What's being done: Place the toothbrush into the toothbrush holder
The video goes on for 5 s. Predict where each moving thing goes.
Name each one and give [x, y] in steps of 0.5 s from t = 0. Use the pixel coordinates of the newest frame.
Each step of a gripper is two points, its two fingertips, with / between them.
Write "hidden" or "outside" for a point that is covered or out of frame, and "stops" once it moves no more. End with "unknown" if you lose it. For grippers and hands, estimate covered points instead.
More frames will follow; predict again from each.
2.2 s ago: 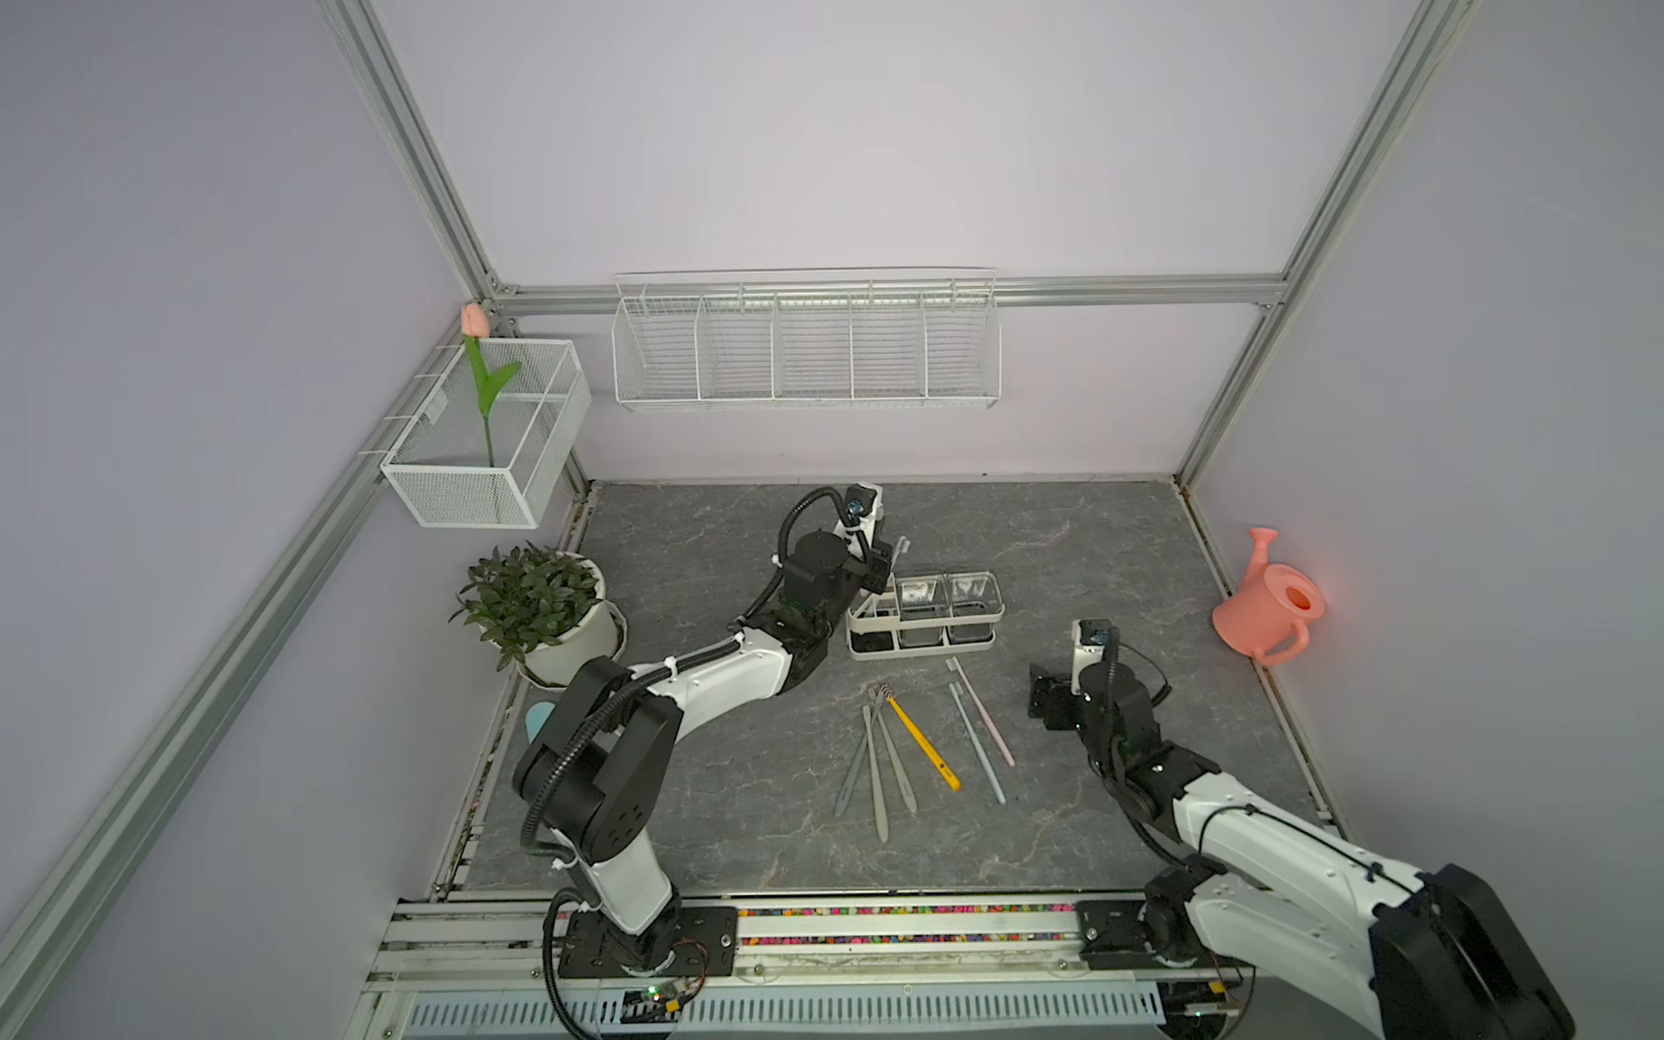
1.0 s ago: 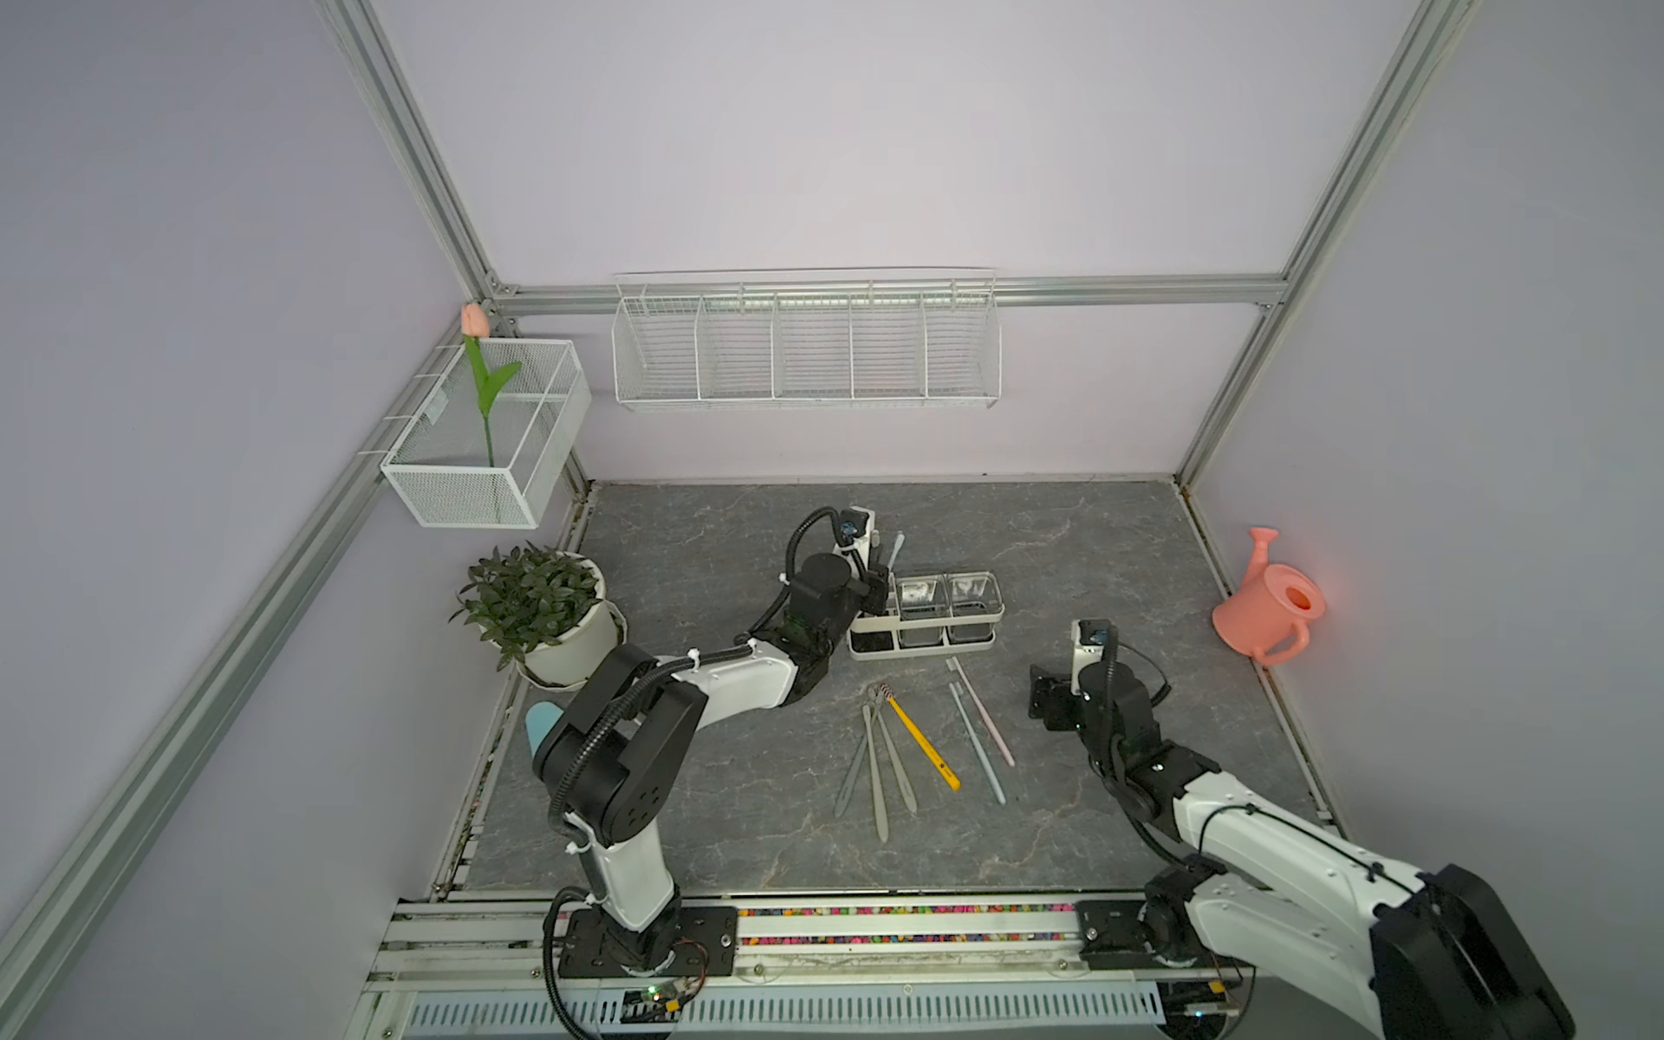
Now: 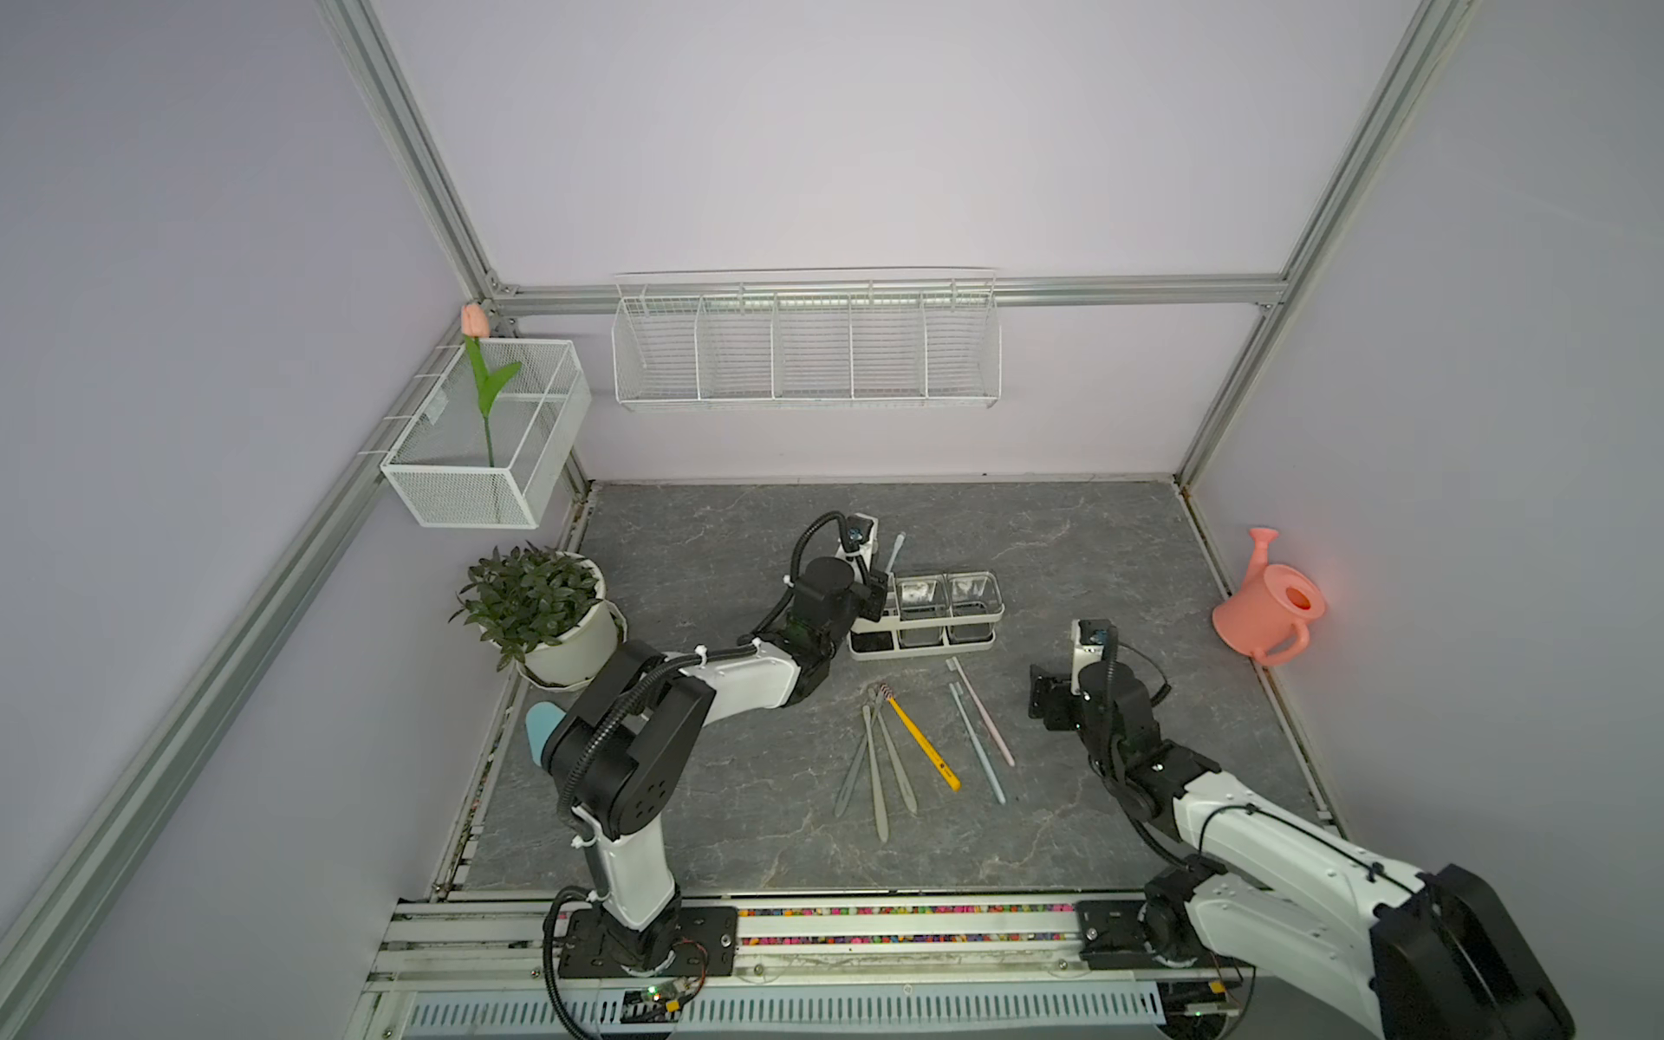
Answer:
left gripper: [868, 569]/[879, 572] [868, 569]/[879, 572] [868, 569]/[879, 572] [863, 563]/[886, 569] [857, 553]/[887, 561] [846, 541]/[877, 549] [811, 517]/[845, 523] [785, 627]/[819, 632] stops
right gripper: [1030, 702]/[1032, 668] [1030, 702]/[1032, 668] [1030, 702]/[1032, 668] [1031, 699]/[1034, 663] [1032, 696]/[1035, 659] [1031, 695]/[1034, 659] [1027, 697]/[1030, 663] [1006, 710]/[1009, 676] [962, 738]/[959, 707] [947, 716]/[949, 683] [915, 735]/[921, 706]

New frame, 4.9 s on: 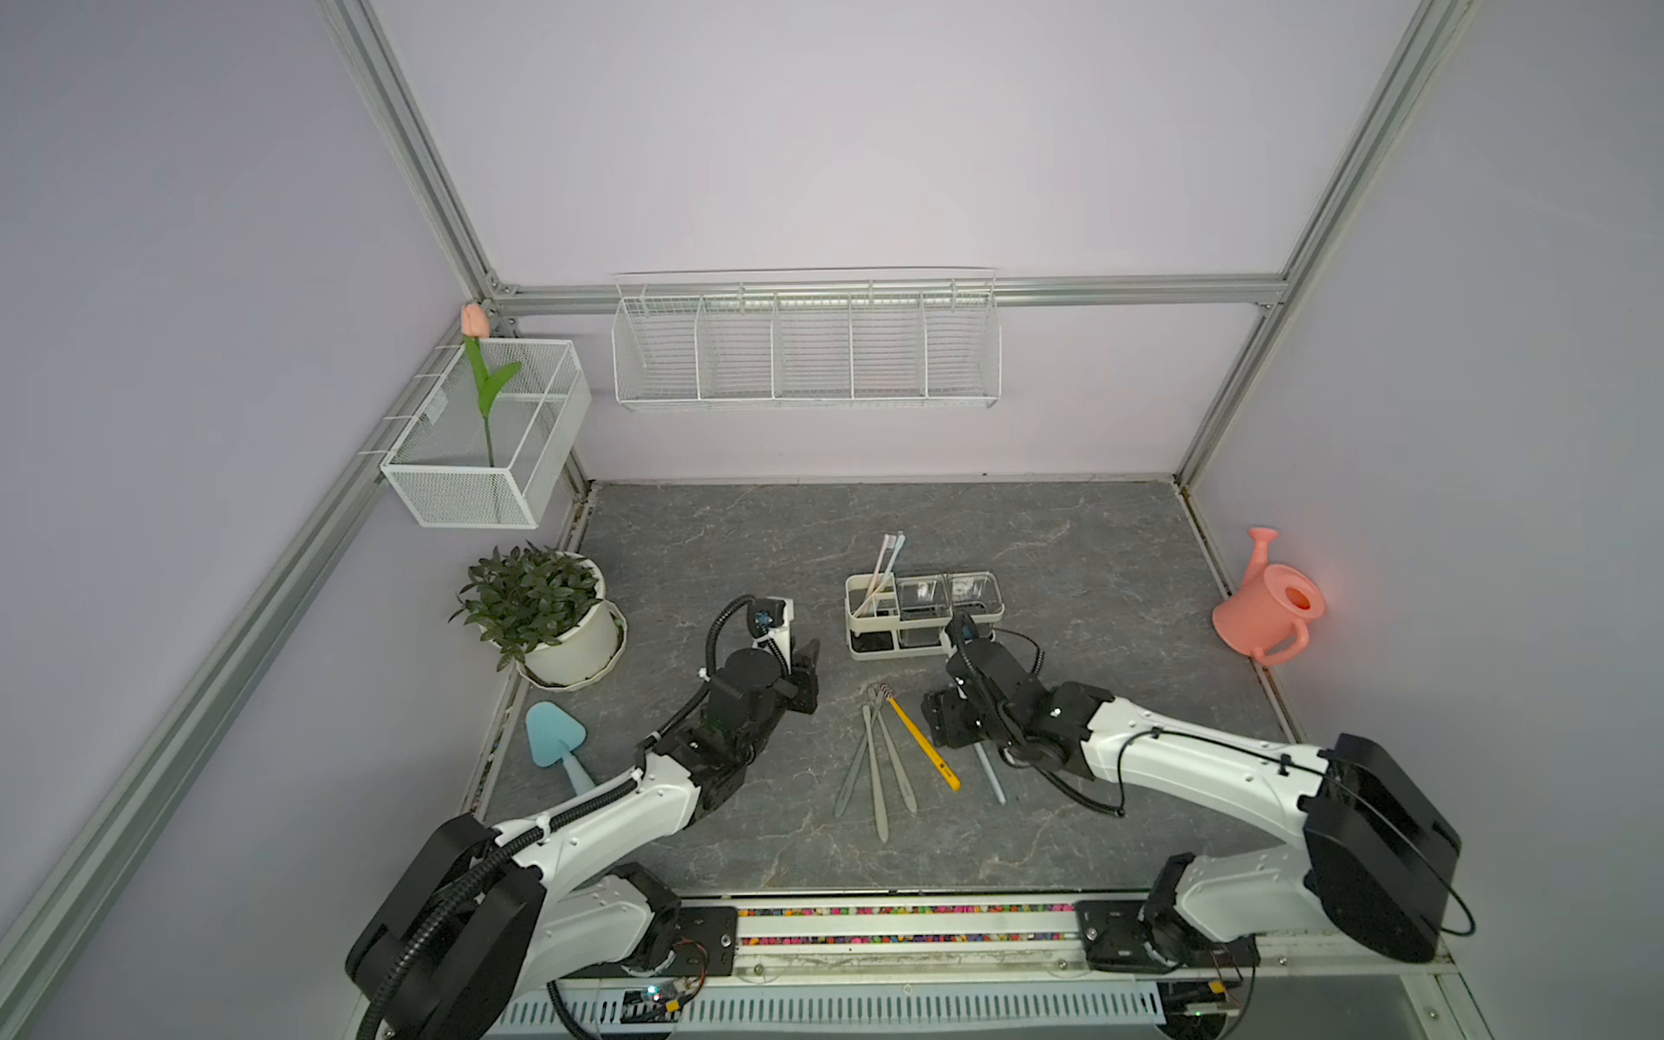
right gripper: [928, 731]/[931, 699] [863, 751]/[884, 733] [862, 764]/[886, 749] [862, 776]/[888, 764] [865, 784]/[889, 773] [870, 785]/[888, 777] [872, 783]/[888, 777] [868, 778]/[890, 769] [866, 778]/[891, 768] [873, 781]/[892, 772] [887, 773]/[898, 768]

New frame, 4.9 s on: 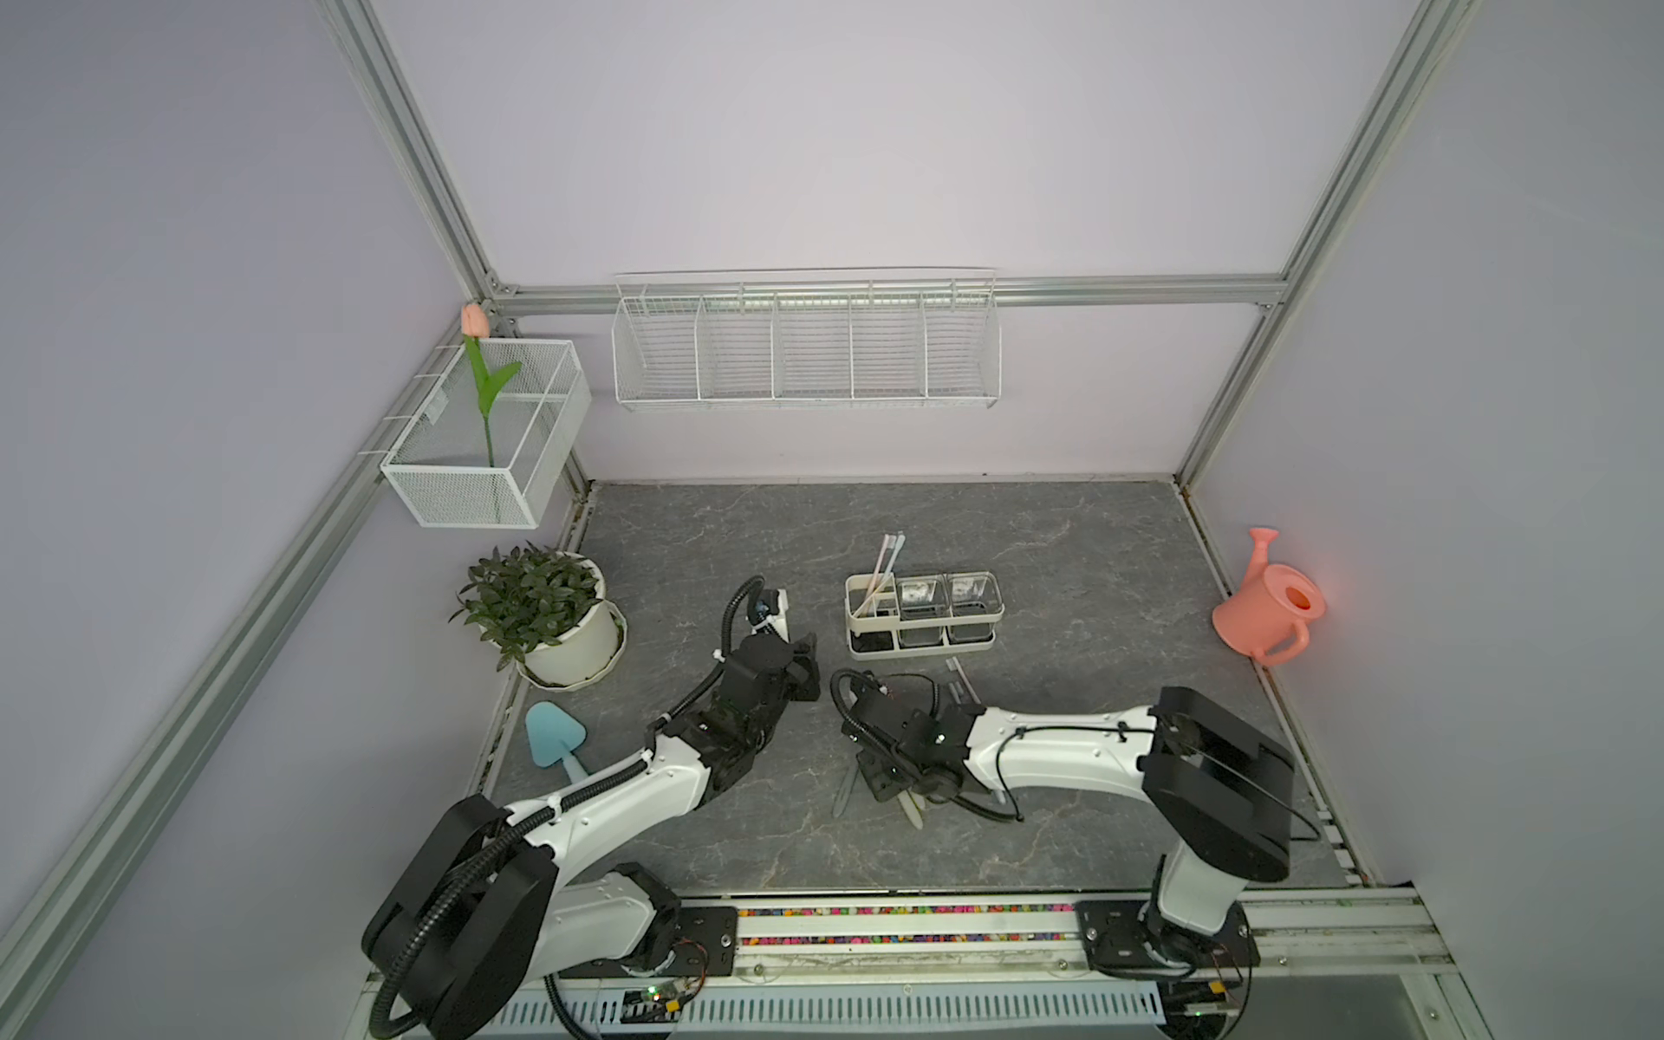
beige toothbrush: [889, 767] [889, 742] [890, 729] [892, 719] [895, 713] stops
left gripper: [785, 632]/[816, 637] [800, 635]/[831, 643] [804, 637]/[835, 645] [812, 637]/[841, 648] [835, 642]/[862, 657] [861, 651]/[884, 670] [873, 656]/[893, 676] [881, 658]/[897, 679] stops
right gripper: [887, 777]/[897, 772] [889, 759]/[900, 754] [890, 749]/[901, 746] [896, 749]/[906, 746] [900, 747]/[910, 744] [900, 744]/[910, 741] [900, 743]/[910, 741] [900, 741]/[910, 738] [900, 738]/[910, 735] [900, 735]/[910, 732] [891, 733]/[908, 722]

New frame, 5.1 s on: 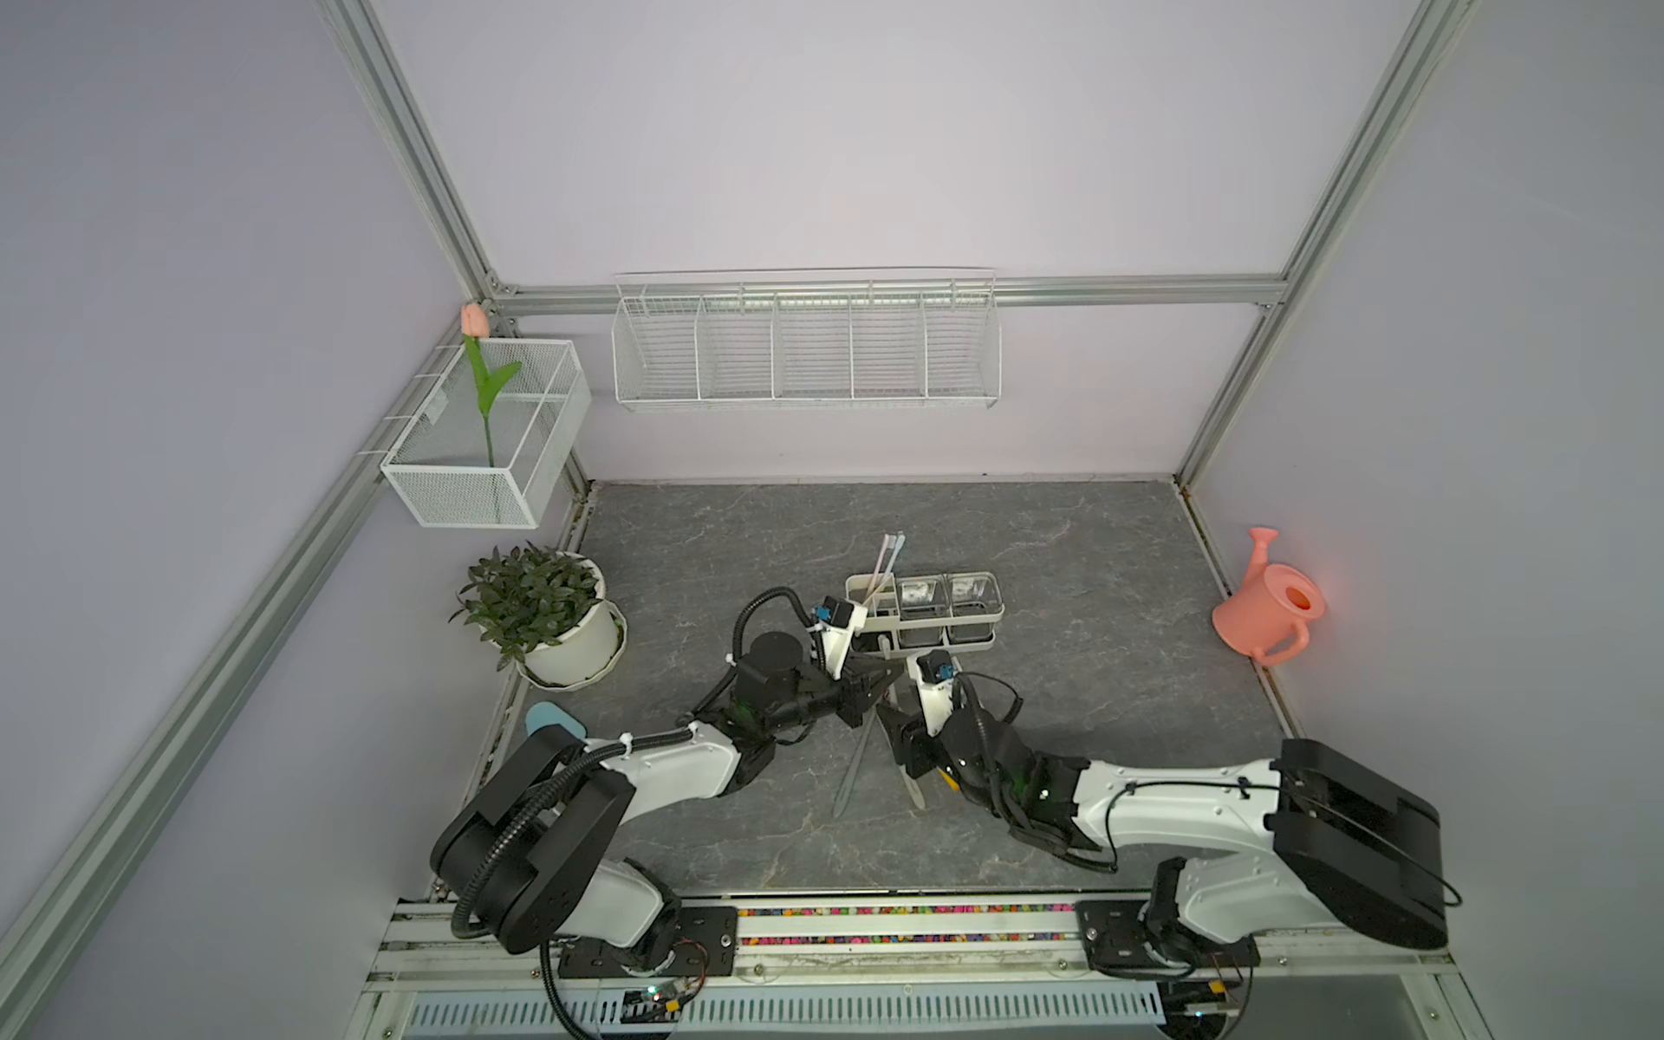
beige toothbrush: [894, 702] [892, 705] [881, 679] [868, 599] [863, 547] [866, 538] [867, 545] [868, 555] [868, 563] stops
left gripper: [887, 666]/[892, 673] [889, 666]/[894, 673] [876, 642]/[884, 647] [863, 568]/[872, 571] [858, 525]/[868, 528] [861, 525]/[871, 528] [862, 533]/[872, 536] [863, 545]/[874, 548] [863, 553]/[874, 555] stops
right gripper: [887, 733]/[907, 718] [910, 744]/[910, 710] [1024, 712]/[1022, 673] [1041, 694]/[1042, 658] stops

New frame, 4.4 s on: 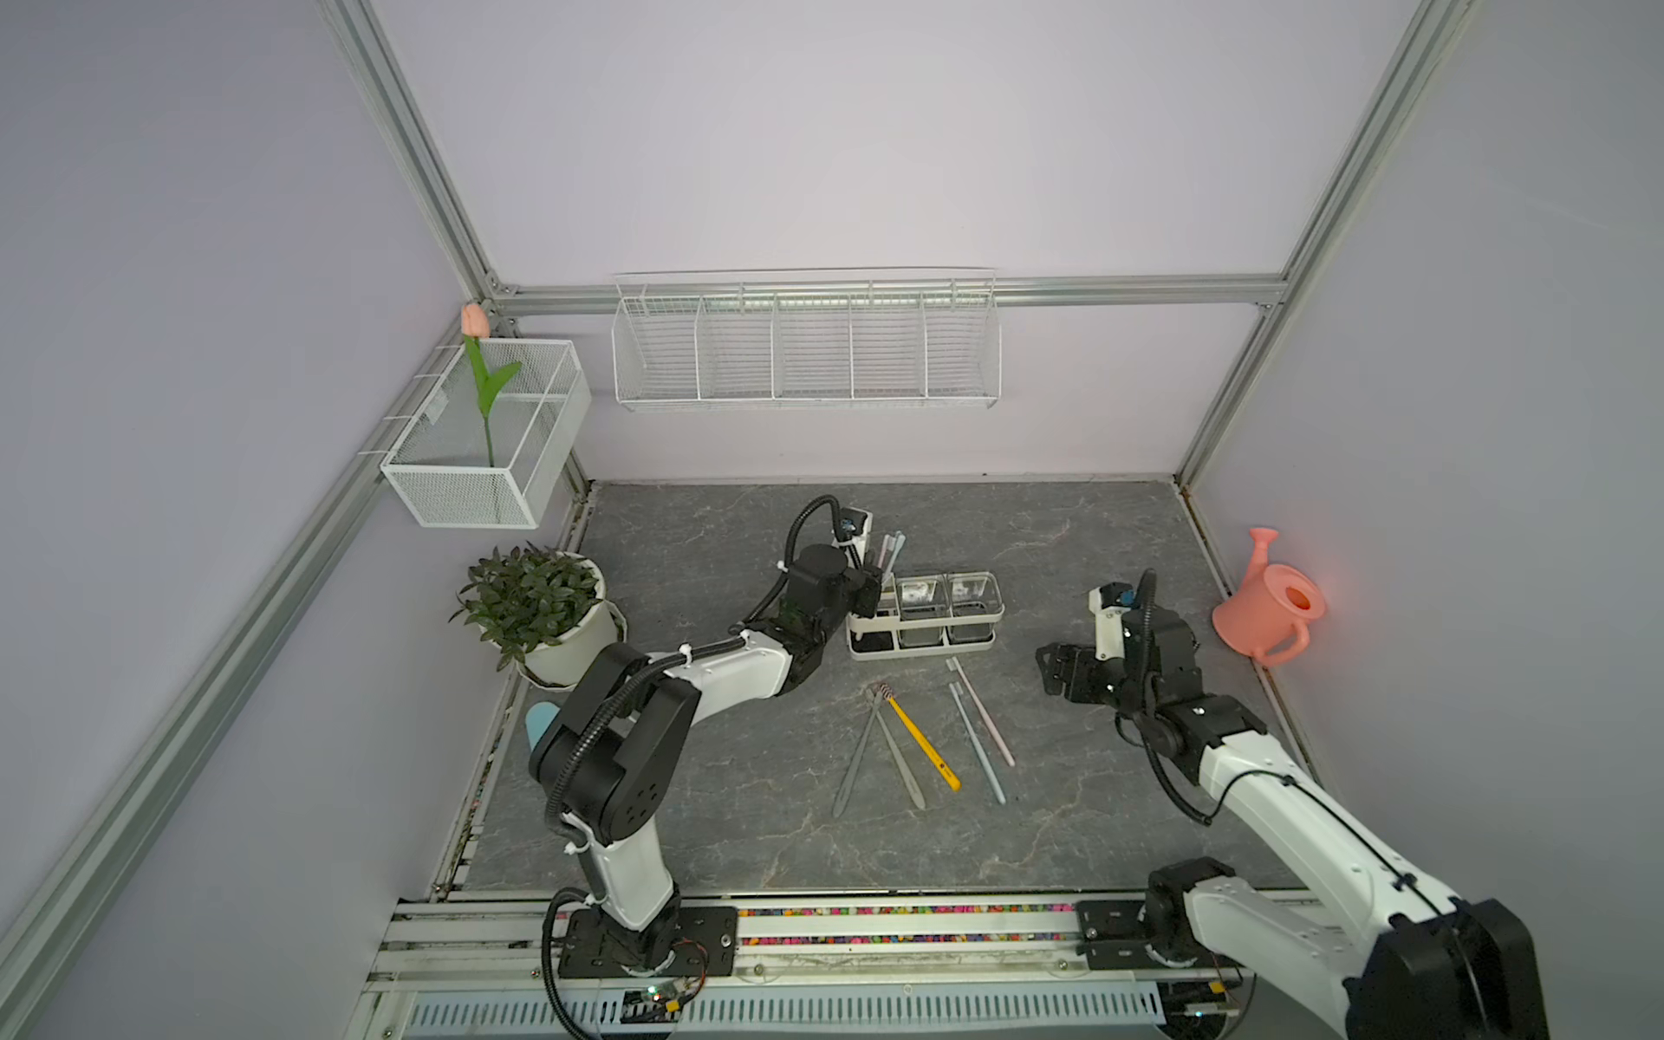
left gripper: [863, 559]/[874, 562] [864, 561]/[875, 564] [865, 563]/[876, 566] [862, 562]/[879, 566] [857, 557]/[883, 564] [852, 552]/[882, 560] [846, 543]/[878, 550] [837, 528]/[868, 533] [811, 516]/[845, 521] [778, 542]/[811, 546] [756, 580]/[789, 582]
right gripper: [1040, 681]/[1040, 650] [1040, 681]/[1040, 650] [1040, 681]/[1040, 650] [1039, 681]/[1039, 650] [1038, 681]/[1038, 650] [1034, 684]/[1033, 653] [1031, 686]/[1029, 655] [1027, 686]/[1027, 655] [1023, 684]/[1023, 654] [1000, 692]/[1001, 665] [978, 708]/[985, 684]

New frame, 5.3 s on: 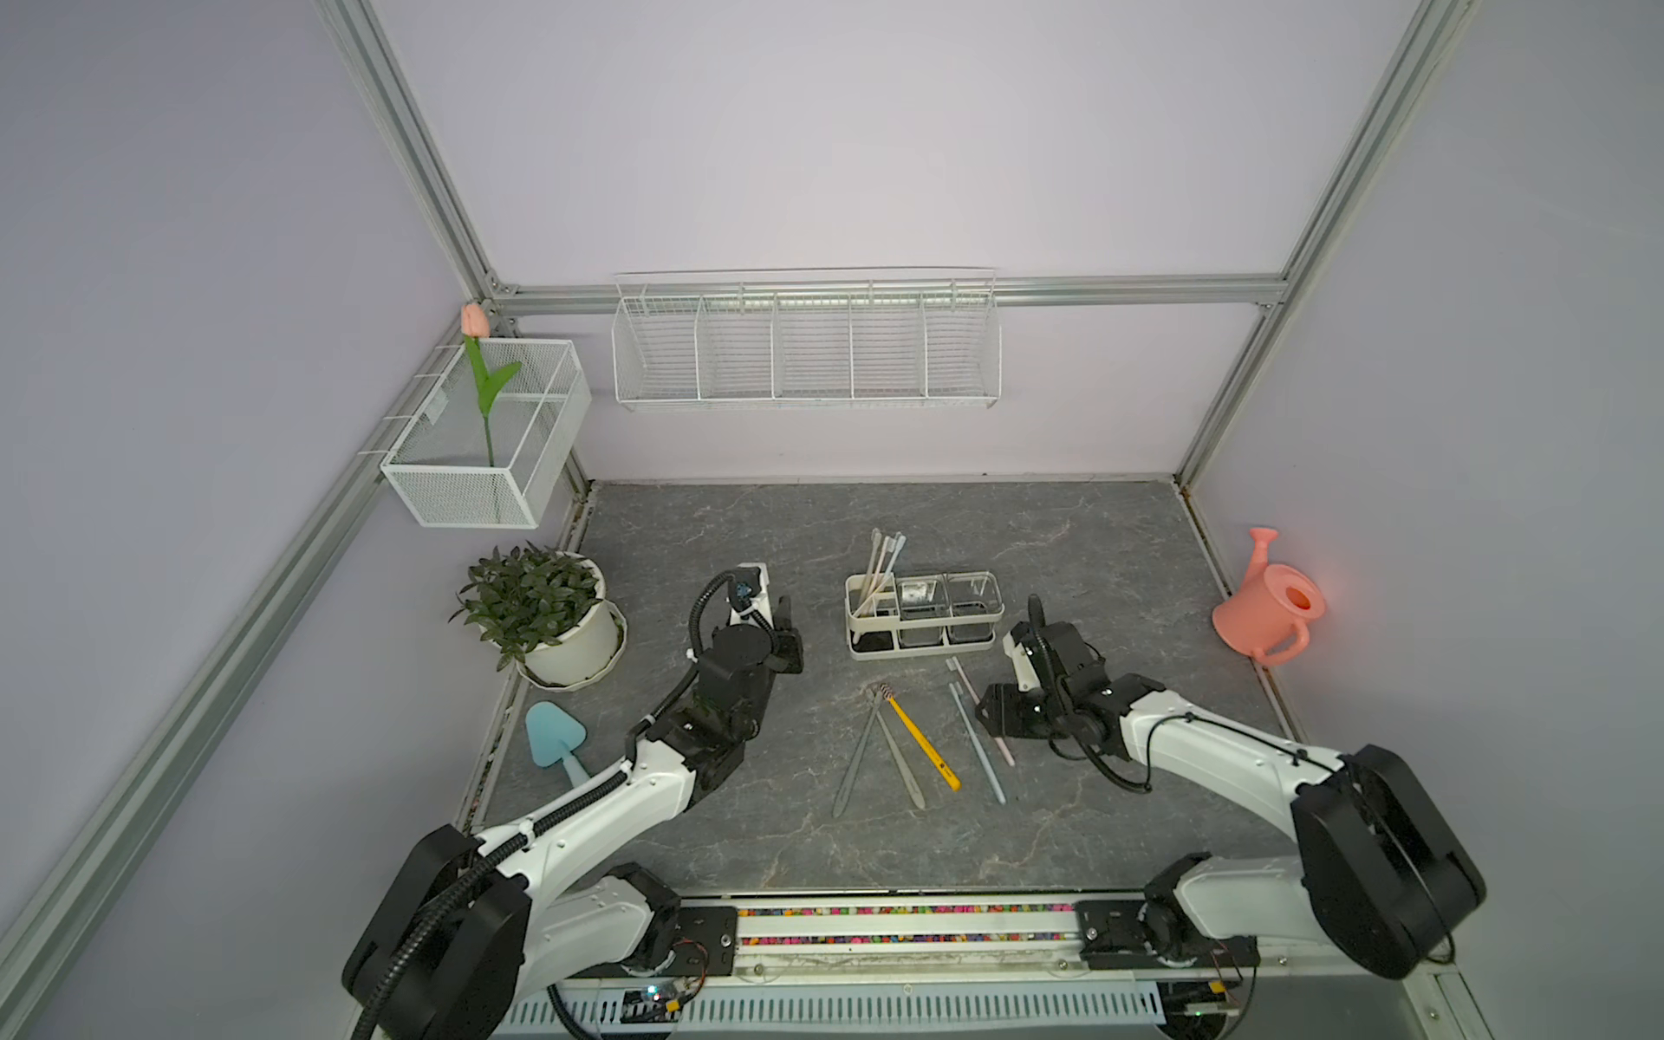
pink toothbrush: [983, 712] [983, 712] [981, 711] [979, 709] [978, 707] [978, 709] [980, 710] [984, 711] [988, 707] [986, 685] [988, 678]
left gripper: [754, 595]/[788, 598] [757, 595]/[790, 598] [758, 596]/[792, 599] [760, 597]/[794, 600] [762, 598]/[796, 601] [762, 598]/[796, 601] [762, 598]/[796, 601] [800, 595]/[830, 605] [848, 597]/[873, 613] [900, 615]/[918, 634] [938, 621]/[953, 642]

